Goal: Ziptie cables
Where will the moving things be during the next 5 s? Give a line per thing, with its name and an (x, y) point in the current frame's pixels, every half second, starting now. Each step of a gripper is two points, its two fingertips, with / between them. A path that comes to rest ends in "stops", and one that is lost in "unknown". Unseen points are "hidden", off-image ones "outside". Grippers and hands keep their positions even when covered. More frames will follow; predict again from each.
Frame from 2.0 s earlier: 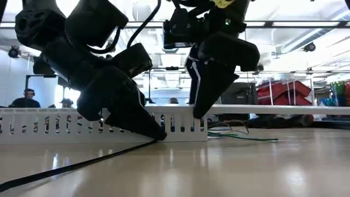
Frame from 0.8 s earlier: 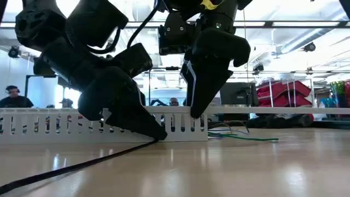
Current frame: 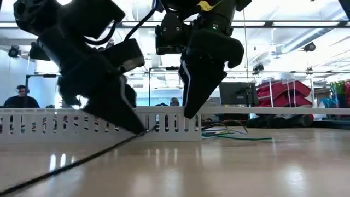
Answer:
black zip tie: (80, 163) (80, 163) (80, 163) (81, 162) (88, 161) (98, 161) (99, 162) (100, 162) (100, 161) (103, 161) (105, 161)
left gripper: (143, 132)/(144, 126) (132, 140)/(135, 131) (127, 138)/(130, 130) (126, 139)/(129, 130) (128, 139)/(130, 130) (131, 135)/(133, 126) (122, 133)/(128, 124) (100, 143)/(113, 131) (107, 140)/(113, 129) (111, 140)/(114, 129) (111, 140)/(114, 129)
right gripper: (189, 118)/(184, 113) (189, 118)/(184, 113) (189, 118)/(184, 113) (179, 117)/(176, 113) (171, 116)/(170, 112) (169, 101)/(169, 98) (170, 82)/(171, 79) (172, 86)/(174, 83) (148, 100)/(152, 98) (140, 117)/(145, 112) (135, 116)/(141, 112)

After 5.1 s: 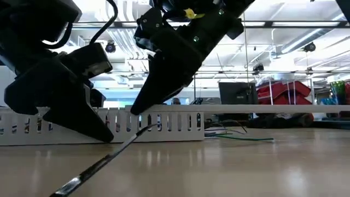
long white duct cover: (238, 109) (232, 109) (224, 108) (215, 109) (211, 110) (211, 110) (211, 110) (211, 110) (212, 110) (212, 110) (215, 110)
black zip tie: (105, 161) (103, 161) (111, 161) (144, 161) (152, 161) (145, 160) (144, 160) (147, 160) (150, 160) (158, 160) (154, 160)
left gripper: (110, 140)/(114, 129) (109, 141)/(113, 129) (111, 141)/(114, 129) (118, 139)/(114, 128) (114, 138)/(113, 127) (86, 129)/(94, 120) (64, 128)/(78, 119) (51, 134)/(69, 123) (39, 140)/(60, 127) (39, 142)/(59, 129) (43, 142)/(60, 129)
right gripper: (133, 114)/(140, 111) (119, 113)/(127, 110) (105, 113)/(114, 110) (94, 107)/(106, 108) (92, 103)/(106, 106) (95, 102)/(108, 105) (99, 102)/(111, 106) (103, 104)/(114, 107) (107, 106)/(117, 108) (107, 112)/(117, 111) (104, 116)/(115, 112)

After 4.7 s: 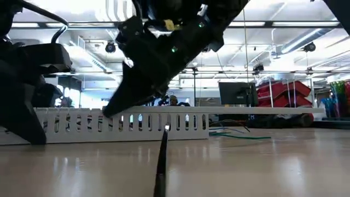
black zip tie: (162, 160) (148, 160) (155, 160) (162, 160) (165, 161) (167, 161) (184, 160) (187, 160) stops
bundle of coloured wires: (139, 127) (140, 127) (141, 127) (143, 127) (144, 127) stops
left gripper: (43, 142)/(60, 129) (43, 142)/(60, 129) (45, 142)/(61, 129) (48, 142)/(62, 129) (49, 142)/(63, 129) (50, 142)/(64, 129) (55, 142)/(66, 129) stops
right gripper: (106, 116)/(116, 112) (103, 116)/(114, 112) (100, 116)/(111, 112) (97, 116)/(108, 112) (94, 114)/(106, 111) (91, 113)/(104, 110) (103, 105)/(112, 107) (110, 109)/(116, 108) (110, 108)/(116, 107) (114, 114)/(121, 111) (115, 115)/(122, 111)

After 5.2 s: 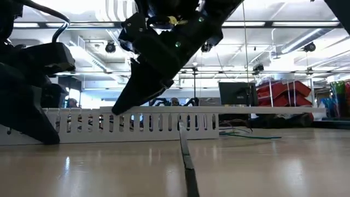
white slotted cable duct: (108, 125) (109, 125) (109, 125) (111, 125) (113, 124) (113, 124) (114, 124) stops
long white duct cover: (213, 110) (210, 110) (207, 109) (206, 109) (204, 110) (203, 110) (203, 110) (202, 110) (203, 110) (204, 110) (205, 110)
black zip tie: (187, 160) (185, 160) (182, 160) (190, 160) (213, 158) (224, 157) (225, 157) (225, 157) (228, 157) stops
bundle of coloured wires: (147, 127) (147, 127) (147, 127) (150, 127) (151, 127) (152, 127) (152, 127) (152, 127) (154, 127) stops
left gripper: (56, 142)/(67, 129) (56, 142)/(67, 129) (56, 142)/(67, 129) (60, 142)/(70, 129) (69, 142)/(75, 128) (73, 141)/(78, 128) (74, 141)/(79, 128) (75, 141)/(79, 128) stops
right gripper: (114, 114)/(121, 110) (106, 113)/(113, 110) (101, 112)/(110, 109) (95, 106)/(106, 109) (102, 101)/(111, 106) (108, 103)/(116, 106) (106, 109)/(115, 109) (104, 114)/(114, 111) (100, 119)/(112, 113) stops

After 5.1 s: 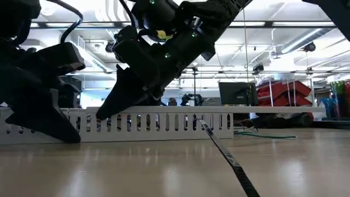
white slotted cable duct: (116, 124) (122, 119) (124, 121) (125, 123) (126, 125) (127, 125) (128, 125) (130, 125) stops
long white duct cover: (206, 109) (202, 101) (207, 104) (213, 107) (217, 109) stops
black zip tie: (230, 157) (254, 148) (249, 152) (245, 157) (240, 161) (248, 161) (274, 159) (287, 154) (288, 153) (288, 152) (290, 146)
bundle of coloured wires: (156, 127) (163, 119) (166, 121) (168, 124) (171, 126) (171, 126) (173, 126) (175, 126) stops
left gripper: (78, 141)/(81, 128) (95, 136)/(97, 125) (85, 119)/(93, 114) (75, 101)/(89, 103) (65, 96)/(84, 100) (57, 129)/(78, 122) (51, 142)/(71, 130) (48, 143)/(73, 130) (33, 140)/(69, 127) (29, 142)/(54, 128) (43, 140)/(54, 128)
right gripper: (98, 119)/(112, 114) (94, 114)/(108, 111) (95, 102)/(109, 105) (97, 90)/(111, 99) (98, 81)/(112, 94) (98, 83)/(113, 96) (102, 88)/(115, 99) (104, 91)/(117, 101) (106, 93)/(119, 103) (111, 102)/(123, 107) (109, 105)/(122, 109)

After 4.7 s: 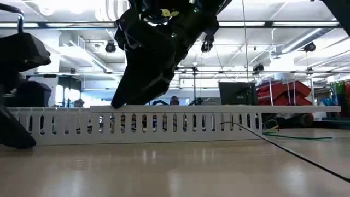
black zip tie: (288, 150) (291, 143) (291, 144) (291, 144) (290, 143) (290, 141) (290, 141) (290, 141) (290, 142) stops
left gripper: (33, 146)/(50, 130) (49, 137)/(57, 126) (52, 136)/(58, 126) (54, 136)/(58, 126) (56, 135)/(59, 125) (58, 135)/(60, 125) (58, 135)/(60, 125) (58, 135)/(60, 125) (57, 135)/(60, 125) (56, 136)/(59, 125) (55, 136)/(58, 125)
right gripper: (114, 107)/(126, 109) (106, 103)/(119, 108) (114, 104)/(124, 108) (117, 104)/(125, 108) (114, 105)/(123, 108) (108, 107)/(118, 108) (113, 112)/(121, 109) (112, 113)/(121, 110) (112, 114)/(121, 110) (109, 113)/(119, 110) (107, 113)/(117, 110)

